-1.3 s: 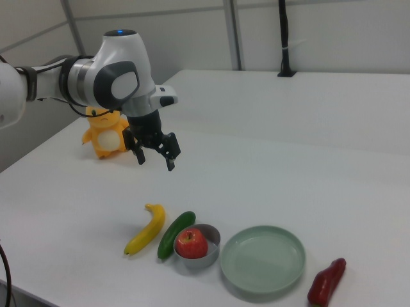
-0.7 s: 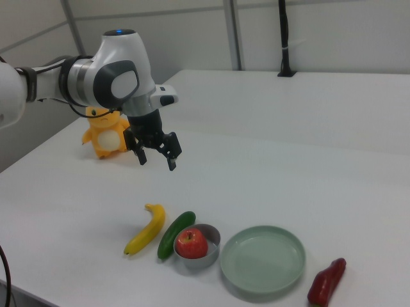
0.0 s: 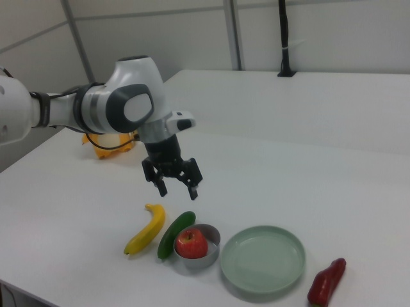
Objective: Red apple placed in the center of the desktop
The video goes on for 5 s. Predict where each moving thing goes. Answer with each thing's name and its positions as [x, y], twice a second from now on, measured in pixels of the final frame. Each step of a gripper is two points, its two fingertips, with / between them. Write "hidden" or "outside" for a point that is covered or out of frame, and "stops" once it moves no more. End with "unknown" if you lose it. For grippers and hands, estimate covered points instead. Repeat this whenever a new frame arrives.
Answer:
red apple: [192, 244] [192, 244] [192, 244] [192, 243] [194, 229] [196, 215] [199, 200] [217, 183] [216, 184] [214, 185] [213, 186]
gripper: [194, 198]/[167, 196] [206, 224]/[177, 222] [205, 234]/[176, 231] [204, 243]/[177, 240] [202, 244]/[181, 242] [205, 229]/[184, 228] [209, 197]/[188, 196] [226, 184]/[209, 179] [222, 188]/[208, 182] [220, 186]/[204, 179] [221, 186]/[202, 178]

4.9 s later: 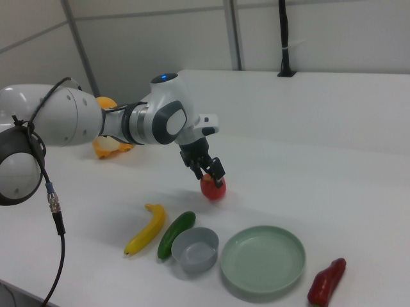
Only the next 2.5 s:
gripper: [220, 187]/[202, 179] [206, 184]/[186, 177] [181, 161]/[156, 157] [170, 169]/[145, 162] [170, 171]/[144, 165] [172, 172]/[146, 166]

